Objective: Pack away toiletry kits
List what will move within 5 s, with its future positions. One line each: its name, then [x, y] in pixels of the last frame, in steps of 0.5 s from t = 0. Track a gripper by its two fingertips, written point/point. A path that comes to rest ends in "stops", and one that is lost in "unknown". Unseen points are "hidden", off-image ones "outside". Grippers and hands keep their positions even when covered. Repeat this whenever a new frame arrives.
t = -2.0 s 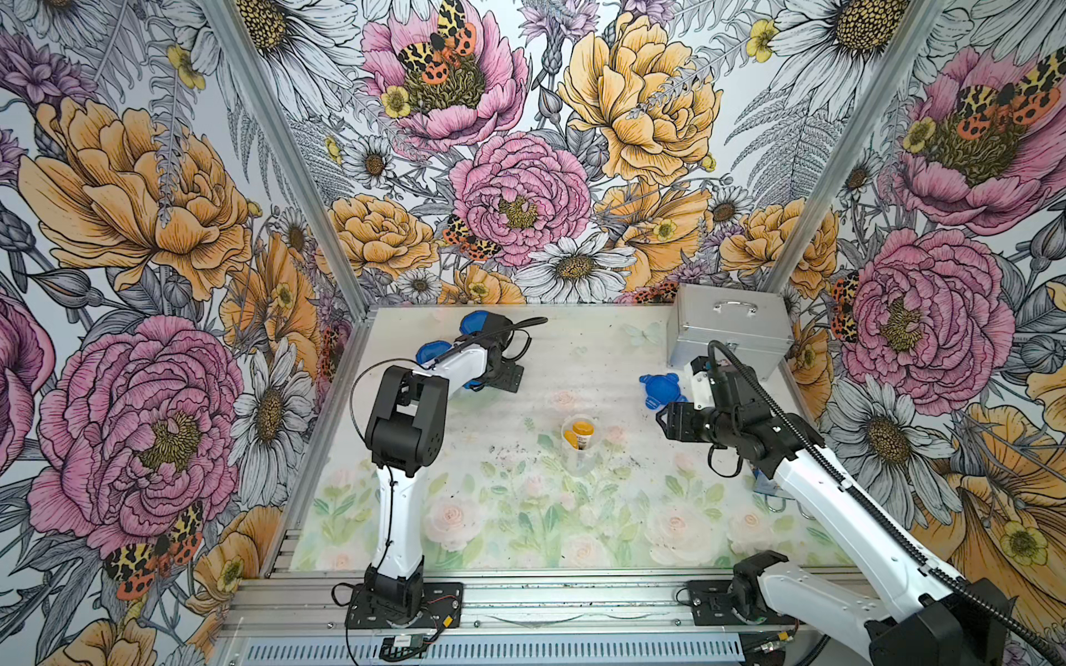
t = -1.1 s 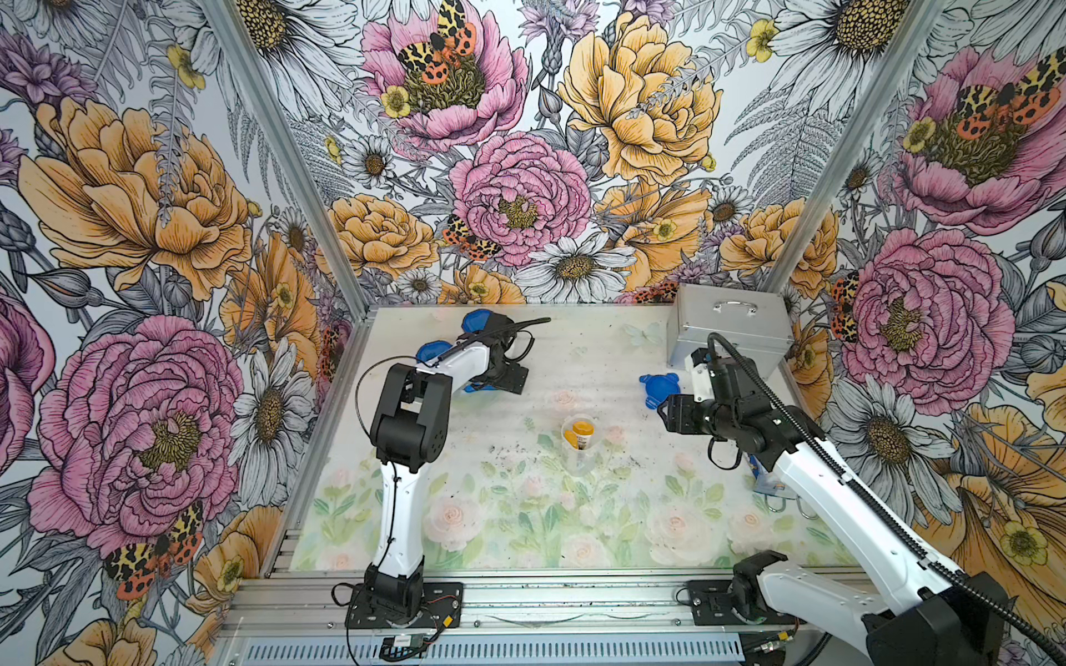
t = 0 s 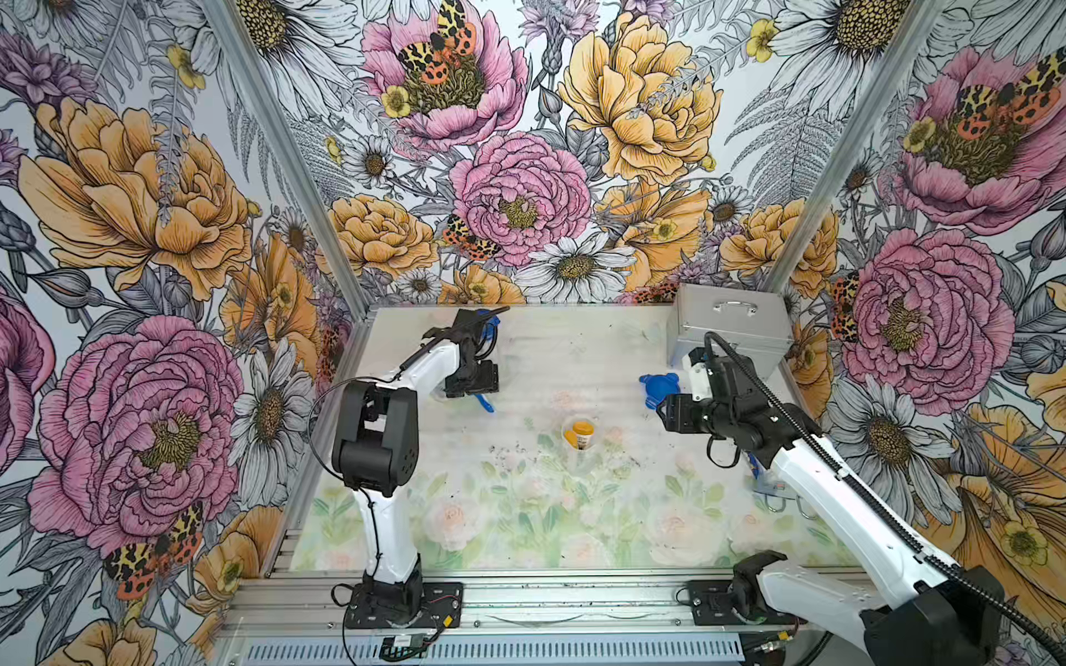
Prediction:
blue and white toothbrush: [481, 400] [483, 401] [484, 403] [499, 411] [534, 408] [562, 407] [570, 411] [571, 411] [583, 417] [583, 427] [581, 435]
robot's left gripper: [466, 393]/[495, 390] [482, 409]/[505, 407] [479, 406]/[496, 403] [494, 414]/[500, 413] [526, 404]/[534, 406] [556, 429]/[563, 432] [559, 431]/[566, 434] [559, 429]/[566, 433] [515, 418]/[542, 421] [512, 418]/[540, 418] [509, 413]/[536, 411]
robot's right gripper: [659, 408]/[688, 408] [659, 406]/[688, 407] [661, 405]/[690, 405] [651, 408]/[680, 410] [609, 390]/[630, 396] [560, 390]/[576, 396] [555, 401]/[566, 406] [558, 405]/[562, 406] [579, 397]/[584, 397] [575, 408]/[581, 406] [575, 417]/[580, 414]

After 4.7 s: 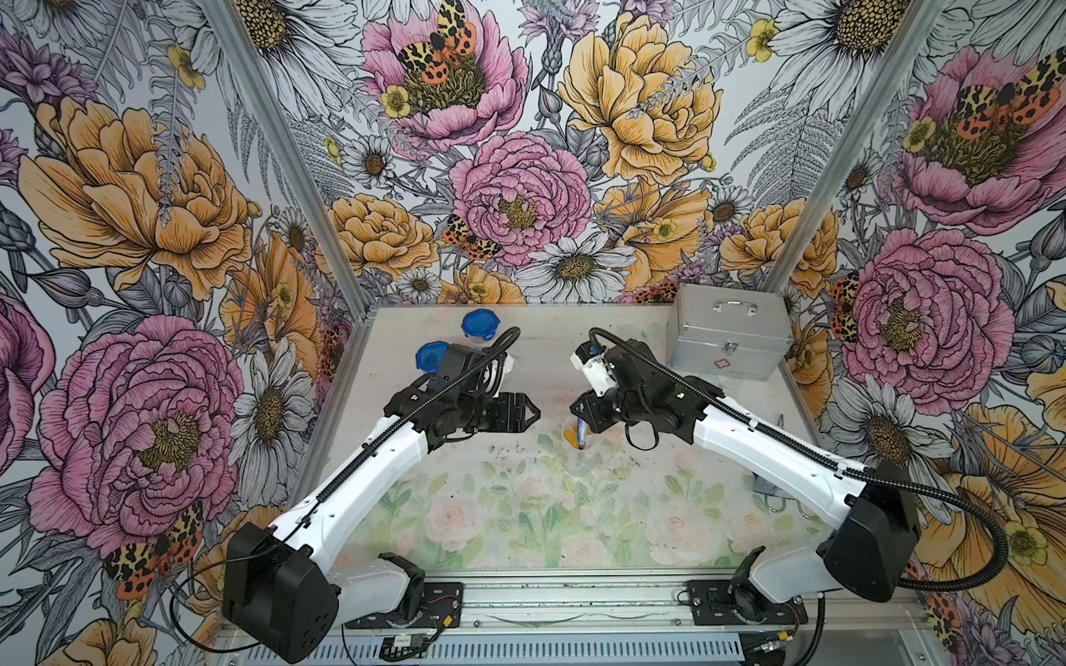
blue clip lid: hidden [661, 390] [661, 390] [661, 390] [661, 390] [661, 390] [661, 390] [663, 391] [662, 391] [651, 387] [640, 383]
robot's left gripper: [511, 415]/[539, 415] [508, 408]/[538, 407] [508, 407]/[539, 405] [508, 407]/[539, 406] [508, 407]/[539, 407] [507, 410]/[539, 409] [515, 403]/[552, 404] [514, 402]/[552, 402] [514, 399]/[552, 399] [507, 394]/[544, 393] [489, 408]/[528, 405]
robot's right gripper: [572, 409]/[577, 406] [573, 419]/[581, 414] [578, 414]/[583, 412] [580, 426]/[581, 425] [583, 436]/[587, 433] [617, 384]/[656, 381] [652, 402]/[692, 403] [644, 389]/[681, 389] [644, 392]/[679, 391] [644, 392]/[676, 390] [625, 387]/[660, 382]

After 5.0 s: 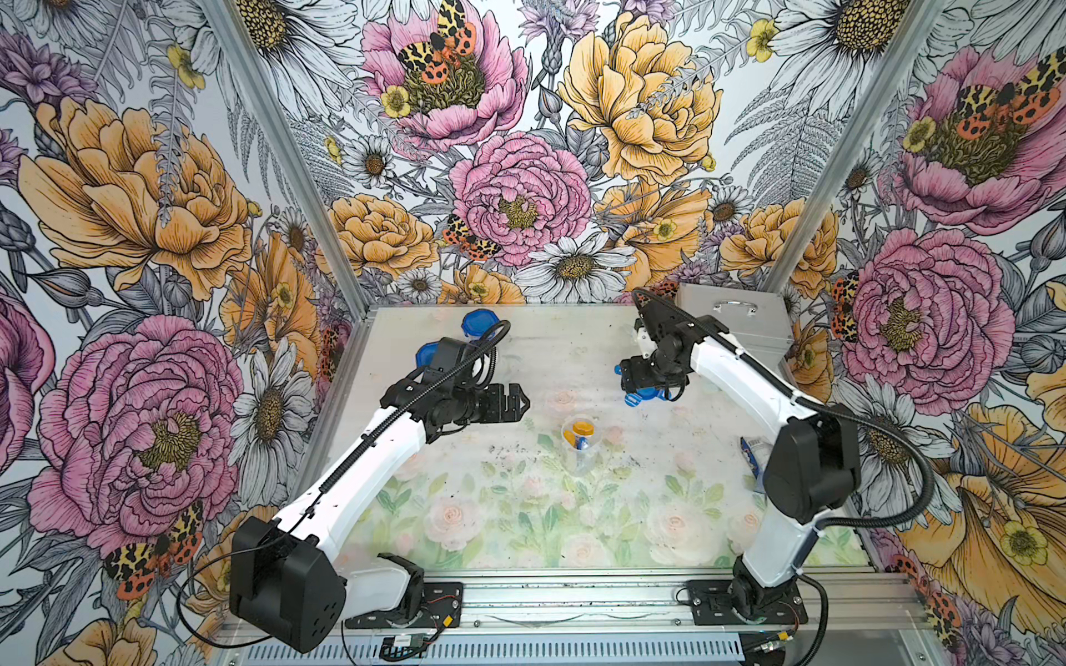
blue clip lid: [640, 383] [590, 428] [582, 433] stops
robot's left gripper: [489, 407]/[528, 405] [481, 420]/[520, 416] [477, 420]/[516, 415] [478, 421]/[516, 415] [478, 422]/[516, 415] [478, 422]/[517, 415] [481, 424]/[520, 417] [484, 424]/[522, 417] [506, 417]/[545, 416] [530, 408]/[567, 413] [545, 420]/[575, 425]
robot's right gripper: [625, 386]/[660, 382] [582, 433]/[616, 416] [574, 443]/[602, 416] [576, 449]/[600, 419] [578, 450]/[599, 418] [578, 450]/[596, 416] [579, 451]/[596, 414] [579, 453]/[598, 413] [583, 453]/[603, 413] [621, 415]/[657, 404] [601, 430]/[620, 431]

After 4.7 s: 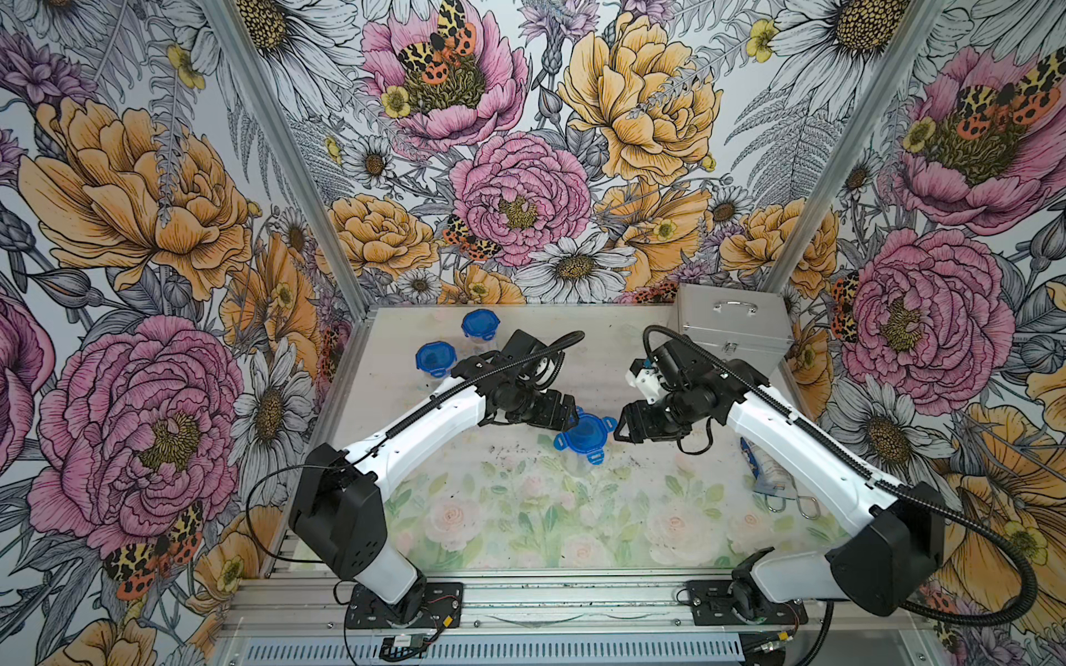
robot's left gripper: [542, 416]/[577, 422] [549, 422]/[576, 427] [555, 426]/[574, 429] [561, 429]/[574, 431] [563, 430]/[574, 432] [543, 433]/[569, 434] [552, 448]/[574, 443] [557, 448]/[576, 441] [565, 448]/[583, 442] [567, 446]/[584, 440] [564, 438]/[588, 431]
robot's right gripper: [617, 435]/[642, 434] [597, 430]/[612, 432] [596, 430]/[607, 430] [596, 427]/[608, 428] [597, 425]/[609, 426] [603, 412]/[625, 413] [594, 413]/[612, 408] [593, 420]/[610, 415] [593, 421]/[609, 416] [595, 426]/[611, 421] [596, 429]/[612, 425]

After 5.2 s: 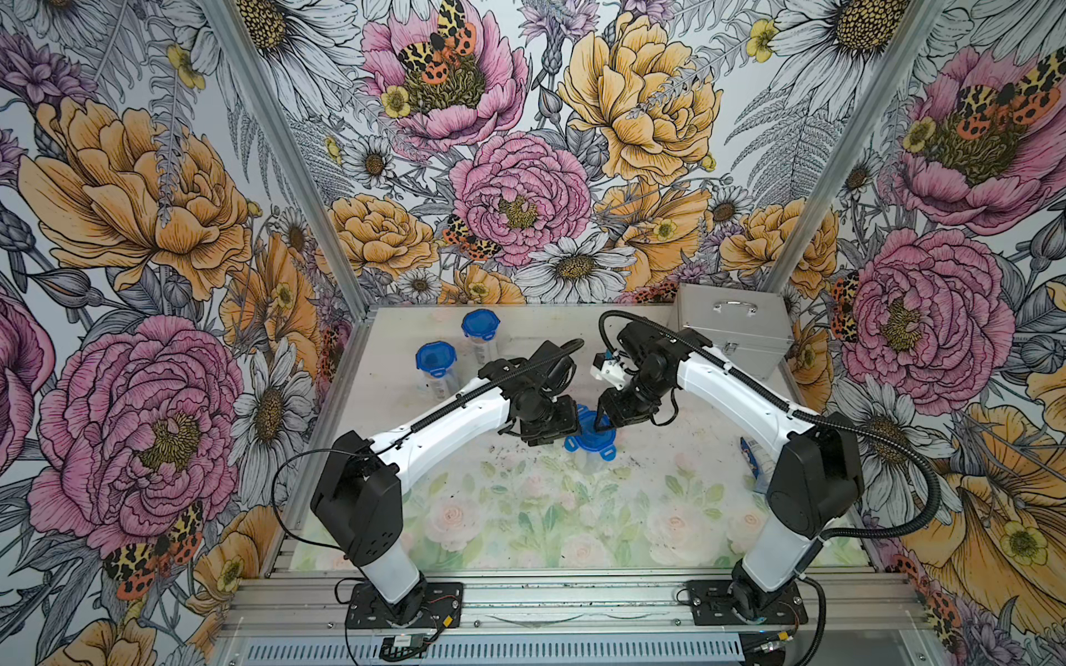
robot's left gripper: [555, 440]/[581, 433] [568, 439]/[589, 434] [574, 443]/[593, 438] [579, 439]/[596, 433] [580, 439]/[597, 432] [566, 430]/[592, 421] [568, 394]/[569, 394] [571, 407]/[572, 407] [575, 420]/[576, 419] [560, 429]/[561, 429] [565, 392]/[584, 391]
robot's right gripper: [596, 430]/[612, 426] [597, 430]/[613, 426] [598, 430]/[614, 427] [599, 431]/[614, 429] [600, 429]/[615, 429] [604, 429]/[626, 428] [623, 443]/[640, 441] [622, 444]/[639, 442] [618, 435]/[634, 433] [620, 419]/[638, 418] [621, 432]/[638, 431]

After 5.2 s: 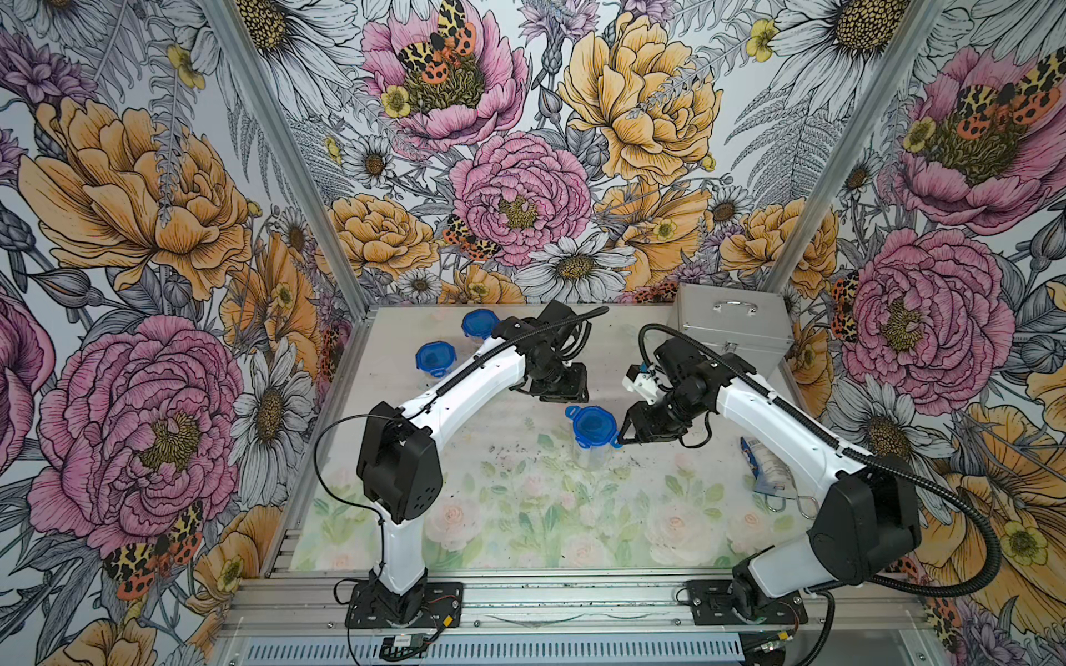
robot's left gripper: [570, 400]/[588, 400] [575, 413]/[593, 413] [573, 418]/[595, 418] [573, 421]/[597, 419] [574, 422]/[595, 418] [576, 425]/[595, 422] [578, 427]/[599, 422] [572, 432]/[601, 424] [563, 432]/[603, 421] [450, 413]/[490, 396] [380, 435]/[422, 414]
robot's right gripper: [620, 440]/[637, 439] [617, 443]/[634, 443] [615, 442]/[631, 443] [613, 440]/[629, 441] [613, 439]/[629, 440] [614, 438]/[631, 439] [614, 437]/[630, 438] [610, 435]/[626, 436] [622, 437]/[645, 441] [668, 395]/[707, 401] [689, 413]/[729, 414]

